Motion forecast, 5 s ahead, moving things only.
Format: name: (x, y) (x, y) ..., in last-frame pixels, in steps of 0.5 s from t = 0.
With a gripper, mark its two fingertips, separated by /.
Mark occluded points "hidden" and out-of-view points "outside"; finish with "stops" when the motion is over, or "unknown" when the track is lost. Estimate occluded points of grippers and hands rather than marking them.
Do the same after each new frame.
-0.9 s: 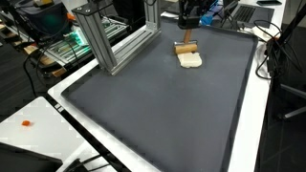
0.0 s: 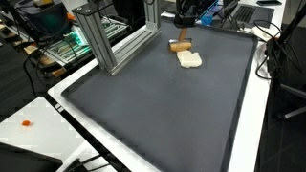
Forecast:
wooden hand roller: (181, 43) (175, 41) (173, 38) (169, 30) (165, 20) (161, 10) (154, 9) (147, 8) (142, 7) stops
gripper: (182, 24)/(190, 23) (177, 23)/(185, 22) (174, 21)/(182, 20) (173, 10)/(181, 8) outside outside outside outside outside outside outside

